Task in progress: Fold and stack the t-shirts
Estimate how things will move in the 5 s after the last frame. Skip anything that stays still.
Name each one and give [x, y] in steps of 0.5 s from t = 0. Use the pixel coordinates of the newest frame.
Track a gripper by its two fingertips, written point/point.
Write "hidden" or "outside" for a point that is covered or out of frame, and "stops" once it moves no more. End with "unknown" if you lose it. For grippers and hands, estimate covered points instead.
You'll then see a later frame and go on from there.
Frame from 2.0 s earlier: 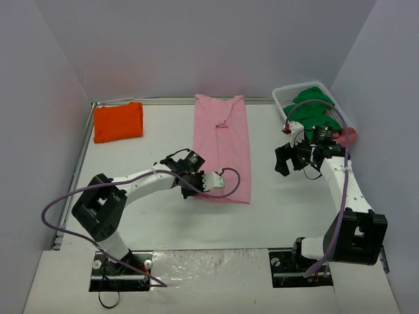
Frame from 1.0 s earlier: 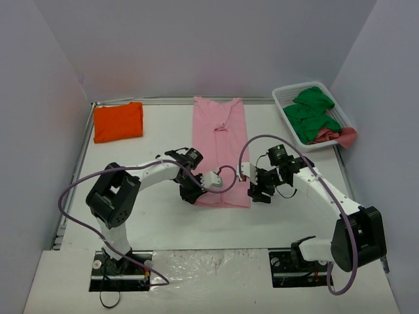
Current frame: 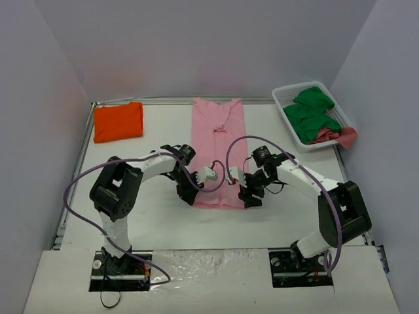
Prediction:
pink t-shirt: [219, 154] [220, 155] [220, 156] [220, 156] [220, 156] [220, 155] [220, 154] [218, 159] [219, 163] [220, 161] [220, 157]
robot's left gripper: [193, 204]/[193, 205] [195, 206]/[195, 206] [194, 206]/[194, 206] [194, 205]/[194, 206] [194, 205]/[194, 206] [193, 203]/[193, 203] [190, 201]/[190, 202] [189, 205]/[189, 205] [191, 205]/[191, 205] [191, 196]/[191, 197] [190, 182]/[190, 183]
robot's right gripper: [244, 206]/[242, 193] [246, 204]/[245, 191] [249, 212]/[248, 201] [247, 213]/[246, 203] [245, 205]/[244, 203] [247, 204]/[247, 203] [246, 196]/[246, 195] [247, 201]/[247, 200] [249, 204]/[248, 203] [247, 196]/[246, 195] [247, 181]/[246, 180]

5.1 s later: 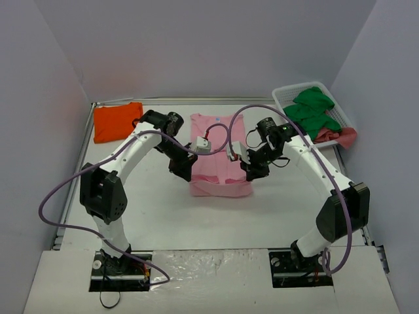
robot's left gripper: [190, 180]/[190, 181] [194, 166]/[194, 167] [194, 155]/[194, 156] [194, 155]/[194, 155] [194, 153]/[194, 156] [181, 137]/[186, 147] [175, 161]/[182, 181] [168, 152]/[181, 170] [170, 154]/[181, 174] [188, 182]/[189, 205] [190, 179]/[192, 200]
robot's right gripper: [247, 180]/[247, 178] [248, 165]/[248, 164] [246, 157]/[246, 156] [245, 155]/[245, 154] [243, 156]/[243, 147] [242, 146]/[244, 130] [245, 153]/[256, 135] [259, 144]/[279, 131] [261, 142]/[282, 132] [263, 151]/[284, 141] [265, 155]/[284, 144]

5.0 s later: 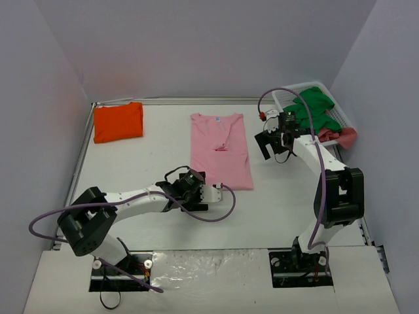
pink t-shirt: [220, 153] [220, 153] [220, 153] [220, 154] [219, 156] [217, 159] [215, 162] stops
robot's left gripper: [190, 179]/[192, 200] [192, 185]/[193, 195] [193, 188]/[194, 192] [194, 188]/[195, 189] [193, 191]/[193, 192] [190, 195]/[190, 196] [189, 200]/[189, 201] stops
robot's right gripper: [265, 155]/[284, 144] [265, 156]/[284, 145] [265, 156]/[285, 146] [265, 156]/[285, 146] [264, 157]/[283, 146] [257, 166]/[269, 148] [251, 182]/[253, 173] [245, 197]/[245, 189] [240, 201]/[240, 187] [244, 196]/[244, 184] [243, 204]/[242, 195]

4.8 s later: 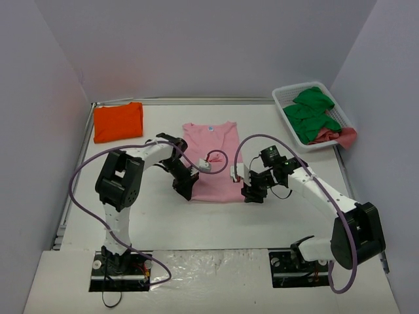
pink t-shirt: [213, 163] [213, 163] [212, 164] [212, 164] [212, 165] [214, 170] [216, 173] [217, 177] [219, 173] [220, 169] [224, 161]
robot's left gripper: [190, 200]/[190, 200] [189, 200]/[189, 200] [189, 200]/[189, 201] [189, 201]/[189, 202] [188, 199]/[188, 200] [185, 197]/[185, 198] [185, 191]/[185, 192] [185, 183]/[185, 183] [188, 170]/[188, 171] [193, 152]/[193, 152] [198, 140]/[198, 140]
robot's right gripper: [244, 201]/[244, 191] [243, 206]/[242, 197] [242, 205]/[242, 197] [243, 201]/[242, 197] [244, 198]/[244, 196] [247, 196]/[247, 195] [251, 198]/[251, 196] [251, 188]/[251, 187] [252, 175]/[252, 173] [251, 164]/[251, 162] [253, 151]/[253, 150]

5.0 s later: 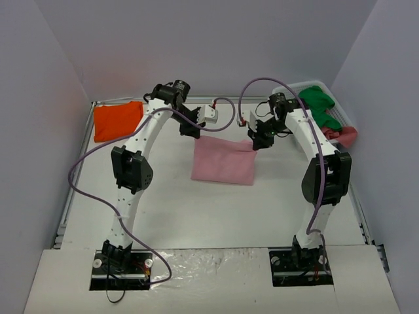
robot's left gripper: [199, 139]/[199, 140] [190, 142]/[193, 151] [174, 130]/[187, 143] [134, 135]/[154, 141] [123, 149]/[143, 148] [126, 149]/[145, 147] [128, 152]/[147, 150] [142, 158]/[156, 153] [175, 167]/[184, 157] [190, 167]/[197, 156] [202, 168]/[208, 158]
robot's right gripper: [253, 150]/[253, 149] [245, 148]/[251, 135] [246, 139]/[258, 123] [215, 148]/[226, 127] [197, 172]/[198, 165] [202, 183]/[203, 173] [199, 185]/[200, 174] [200, 181]/[200, 180] [199, 176]/[199, 175] stops

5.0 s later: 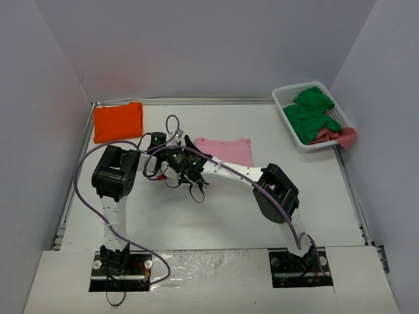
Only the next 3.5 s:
pink t-shirt: [223, 161] [224, 160] [218, 160] [184, 138] [154, 126] [135, 119] [129, 119] [125, 120]
robot's left gripper: [201, 169]/[208, 157] [206, 166]/[206, 165] [200, 164]/[201, 164] [167, 136]/[168, 136] [127, 109]/[129, 109] [119, 110]/[121, 110] [105, 109]/[107, 109] [95, 112]/[97, 112]
robot's right gripper: [200, 174]/[200, 173] [201, 175]/[201, 174] [242, 183]/[246, 159] [250, 189]/[257, 170] [244, 196]/[250, 178] stops

